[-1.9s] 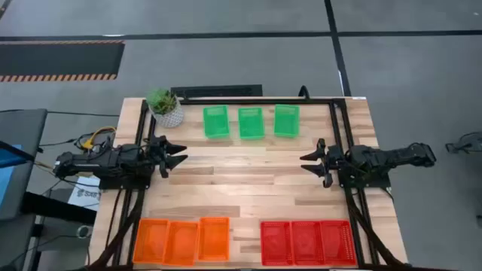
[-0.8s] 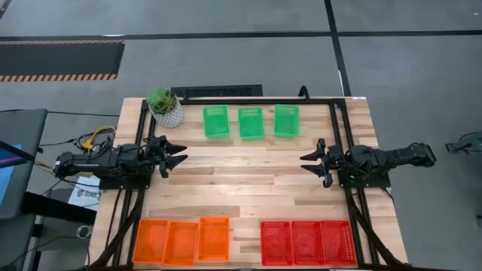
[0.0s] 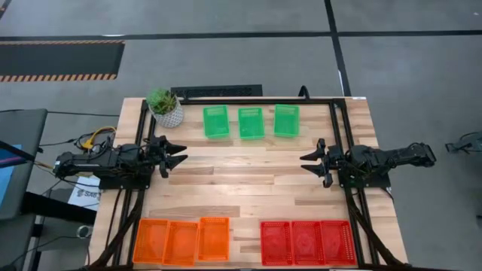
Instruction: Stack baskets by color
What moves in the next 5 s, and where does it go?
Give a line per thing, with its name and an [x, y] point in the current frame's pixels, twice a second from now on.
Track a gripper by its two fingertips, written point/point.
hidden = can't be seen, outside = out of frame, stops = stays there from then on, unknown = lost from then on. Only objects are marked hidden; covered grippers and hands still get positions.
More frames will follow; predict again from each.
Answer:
green plastic basket: [286, 120] [286, 120] [286, 120] [286, 120] [286, 120] [286, 120] [286, 120] [286, 120] [282, 99] [258, 101] [250, 112]
robot's left gripper: [186, 148]/[187, 156] [186, 147]/[187, 155] [181, 138]/[182, 138] [179, 134]/[175, 132] [183, 124]/[187, 123] [190, 120]/[199, 120] [192, 127]/[200, 126] stops
robot's right gripper: [300, 167]/[299, 158] [300, 160]/[300, 152] [301, 156]/[300, 153] [309, 147]/[305, 146] [305, 119]/[309, 120] [295, 113]/[303, 112] [293, 123]/[302, 123] [292, 130]/[298, 130] [291, 113]/[292, 113] [264, 110]/[265, 110] [259, 123]/[260, 123]

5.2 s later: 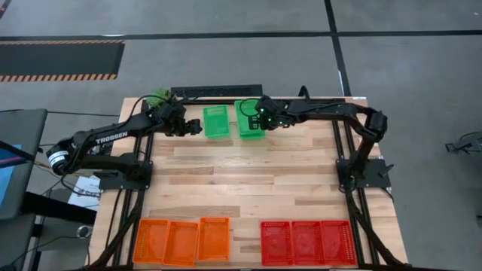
green plastic basket: [249, 117] [250, 118] [251, 119] [252, 121] [252, 122] [252, 123] [252, 123] [252, 123] [253, 123] [256, 123] [261, 121]
green plastic basket: [251, 123] [251, 123] [251, 123] [252, 123] [252, 123] [252, 123] [252, 123] [252, 123] [253, 123] [256, 124] [261, 122]
robot's right gripper: [259, 125]/[260, 125] [261, 126]/[262, 125] [262, 126]/[263, 126] [261, 126]/[264, 126] [260, 126]/[266, 126] [260, 125]/[266, 123] [231, 135]/[236, 132] [224, 132]/[231, 129] [227, 126]/[234, 123] [225, 133]/[232, 130] [228, 130]/[229, 130]

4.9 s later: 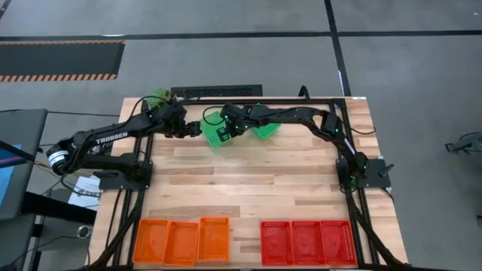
green plastic basket: [217, 129] [235, 96] [263, 105] [259, 117] [261, 115] [262, 118] [262, 118] stops
robot's right gripper: [229, 132]/[230, 132] [251, 100]/[251, 100] [278, 107]/[278, 106] [273, 117]/[273, 117] [275, 115]/[275, 115] [275, 117]/[276, 117] [277, 117]/[277, 116] [277, 118]/[278, 117] [276, 118]/[279, 116] [292, 118]/[295, 116] [287, 129]/[290, 127]

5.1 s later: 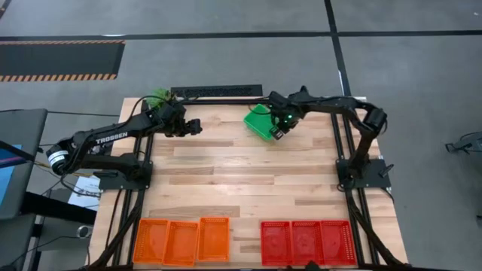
green plastic basket: [262, 123] [239, 116] [230, 113] stops
green plastic basket: [262, 123] [239, 117] [230, 114] stops
green plastic basket: [262, 122] [239, 115] [230, 112] stops
red plastic basket: [337, 242] [337, 242] [337, 242] [337, 242] [337, 242] [337, 242] [337, 242] [338, 243] [339, 241] [336, 222] [328, 204]
robot's right gripper: [283, 131]/[286, 128] [246, 127]/[249, 125] [237, 115]/[240, 112] [282, 146]/[285, 142] [323, 206]/[329, 206] [334, 226]/[345, 224] [342, 233]/[353, 231] [346, 234]/[354, 232] [347, 232]/[348, 232] [353, 208]/[353, 208] [341, 190]/[341, 190]

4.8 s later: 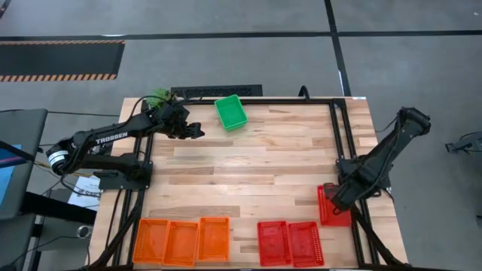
red plastic basket: [334, 205] [318, 203] [307, 223] [306, 241] [306, 246] [306, 247] [304, 245] stops
robot's right gripper: [346, 195]/[347, 195] [335, 186]/[335, 186] [313, 213]/[313, 213] [317, 231]/[317, 231] [317, 236]/[317, 236] [315, 234]/[315, 234] [312, 234]/[315, 233] [310, 232]/[315, 230] [310, 231]/[318, 230] [286, 201]/[291, 198] [272, 199]/[275, 192]

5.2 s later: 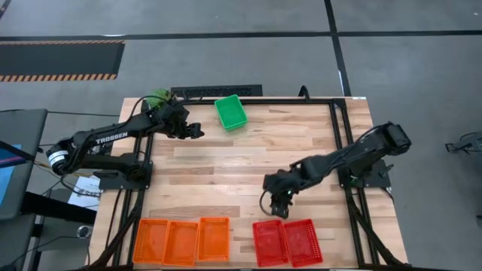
red plastic basket: [270, 243] [270, 243] [268, 240] [264, 221] [284, 209] [313, 227] [310, 240] [305, 245] stops
robot's right gripper: [270, 207]/[272, 199] [268, 224]/[268, 212] [271, 225]/[272, 216] [264, 208]/[264, 208] [288, 185]/[288, 185] [318, 208]/[318, 207] [309, 219]/[309, 219] [305, 226]/[305, 226] stops

